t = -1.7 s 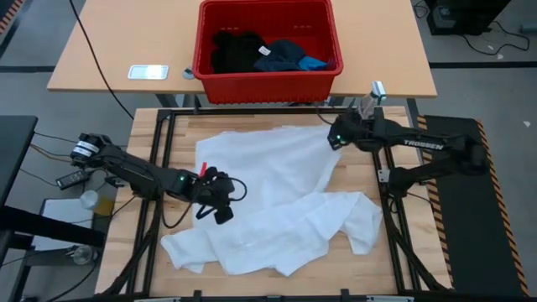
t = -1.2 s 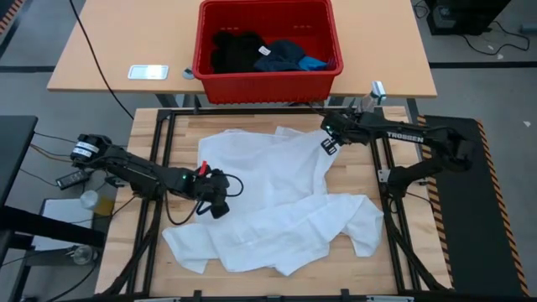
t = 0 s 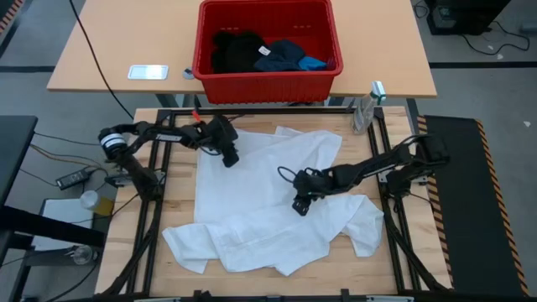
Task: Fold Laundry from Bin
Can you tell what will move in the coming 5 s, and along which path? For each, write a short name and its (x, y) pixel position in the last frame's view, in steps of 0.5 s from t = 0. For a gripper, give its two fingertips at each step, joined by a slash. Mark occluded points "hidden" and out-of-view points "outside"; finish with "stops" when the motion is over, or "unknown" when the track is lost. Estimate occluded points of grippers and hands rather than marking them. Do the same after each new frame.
white shirt: (270, 203) (270, 203) (270, 203) (270, 202) (269, 201) (269, 199) (267, 190) stops
robot's left gripper: (234, 145)/(237, 150) (221, 129)/(226, 133) (250, 144)/(252, 149) (243, 133)/(247, 136) (239, 127)/(241, 128) (239, 137)/(239, 137) (234, 120)/(234, 120) (249, 152)/(249, 152) (240, 221)/(240, 221) (223, 238)/(216, 249) (224, 234)/(218, 242)
robot's right gripper: (294, 200)/(299, 193) (301, 212)/(305, 204) (296, 203)/(301, 196) (293, 204)/(298, 197) (294, 204)/(298, 198) (292, 204)/(296, 198) (295, 205)/(299, 199) (297, 200)/(302, 195) (322, 229)/(321, 220) (334, 234)/(330, 220) (330, 230)/(328, 219)

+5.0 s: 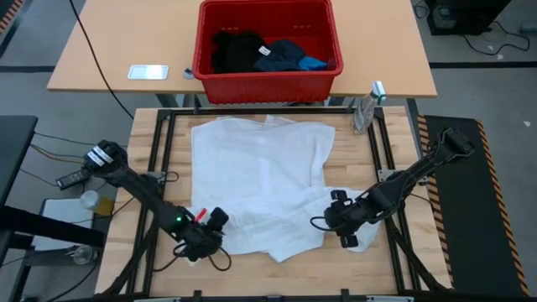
white shirt: (267, 190) (267, 190) (268, 199) (272, 213) (275, 220) (275, 221) (275, 221) (275, 221) (273, 217) (270, 206) (268, 193)
robot's left gripper: (224, 234)/(218, 242) (225, 234)/(221, 237) (208, 247)/(208, 248) (205, 263)/(205, 263) (213, 271)/(209, 279) (231, 196)/(232, 200) (227, 161)/(229, 169) (229, 155)/(232, 164) (230, 151)/(230, 152) (214, 119)/(214, 119) (210, 121)/(213, 124)
robot's right gripper: (330, 230)/(328, 219) (335, 226)/(331, 214) (333, 232)/(333, 231) (343, 251)/(343, 250) (358, 271)/(352, 262) (338, 190)/(341, 184) (333, 167)/(342, 160) (332, 171)/(339, 164) (328, 155)/(329, 155) (328, 119)/(329, 119) (318, 131)/(320, 129)

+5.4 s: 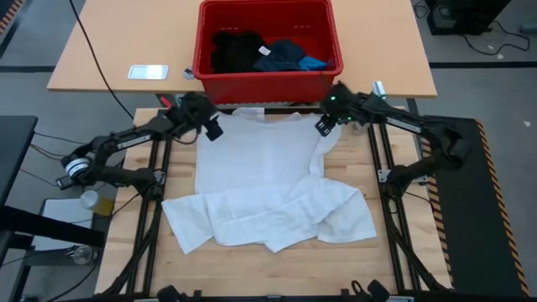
robot's left gripper: (213, 108)/(219, 117) (228, 186)/(227, 195) (227, 225)/(225, 234) (239, 233)/(239, 244) (240, 238)/(240, 247) (241, 239)/(241, 246) (238, 242)/(238, 249) (233, 241)/(233, 242) (227, 241)/(227, 241) (226, 234)/(226, 234) (222, 232)/(222, 232)
robot's right gripper: (322, 121)/(328, 116) (311, 173)/(313, 165) (323, 213)/(325, 203) (325, 218)/(328, 207) (327, 221)/(330, 209) (327, 220)/(329, 208) (328, 213)/(331, 202) (337, 210)/(340, 199) (326, 222)/(325, 211) (318, 223)/(316, 212) (316, 218)/(316, 217)

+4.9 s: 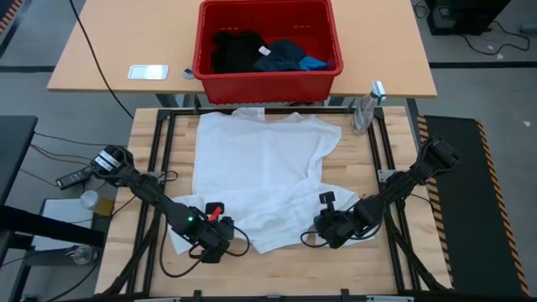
white shirt: (265, 184) (267, 186) (268, 190) (269, 199) (269, 208) stops
robot's left gripper: (225, 233)/(225, 233) (220, 228)/(220, 228) (213, 246)/(213, 246) (214, 263)/(214, 263) (217, 287)/(217, 287) (218, 292)/(218, 292) (219, 285)/(215, 299) (175, 249)/(175, 260) (161, 262)/(158, 274) (160, 261)/(159, 272) (162, 266)/(162, 267)
robot's right gripper: (316, 219)/(316, 218) (328, 222)/(327, 222) (341, 243)/(340, 242) (334, 261)/(333, 260) (332, 277)/(332, 277) (336, 283)/(336, 283) (344, 287)/(337, 278) (322, 258)/(318, 247) (314, 254)/(310, 244) stops

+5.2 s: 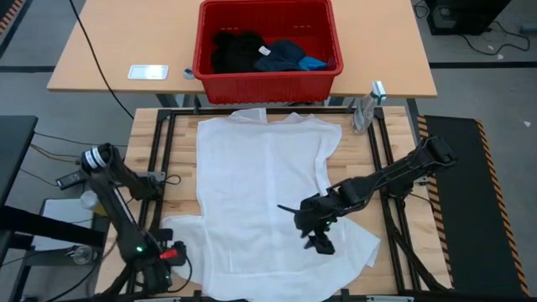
robot's left gripper: (171, 266)/(171, 266) (199, 255)/(199, 255) (215, 245)/(215, 245) (240, 232)/(240, 232) (261, 239)/(261, 239) (271, 252)/(271, 255) (256, 234)/(253, 251) (204, 186)/(205, 195) (198, 136)/(204, 140) (195, 128)/(203, 129) (197, 123)/(206, 124)
robot's right gripper: (304, 249)/(301, 239) (261, 196)/(263, 189) (226, 177)/(228, 170) (222, 169)/(223, 164) (253, 167)/(255, 161) (267, 161)/(269, 154) (277, 161)/(279, 154) (278, 222)/(279, 215) (272, 226)/(274, 219) (269, 218)/(272, 212) (268, 214)/(271, 208)

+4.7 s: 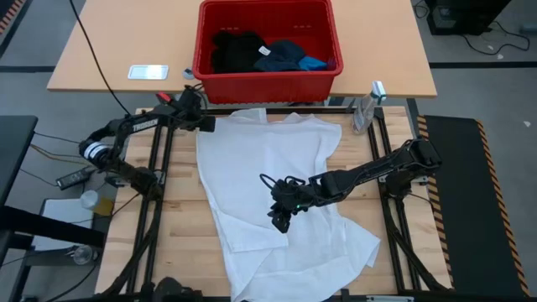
robot's left gripper: (196, 125)/(205, 126) (198, 123)/(206, 123) (199, 129)/(206, 129) (202, 127)/(202, 127) (197, 125)/(198, 125) (195, 126)/(201, 125) (202, 130)/(205, 130) (205, 125)/(205, 125) (217, 121)/(217, 121) (225, 117)/(225, 117) (224, 118)/(224, 118)
robot's right gripper: (268, 215)/(272, 209) (268, 214)/(271, 208) (267, 213)/(271, 208) (269, 213)/(272, 207) (268, 210)/(271, 204) (267, 211)/(270, 205) (267, 212)/(270, 206) (270, 211)/(273, 205) (271, 209)/(273, 202) (247, 212)/(250, 202) (215, 190)/(218, 181)

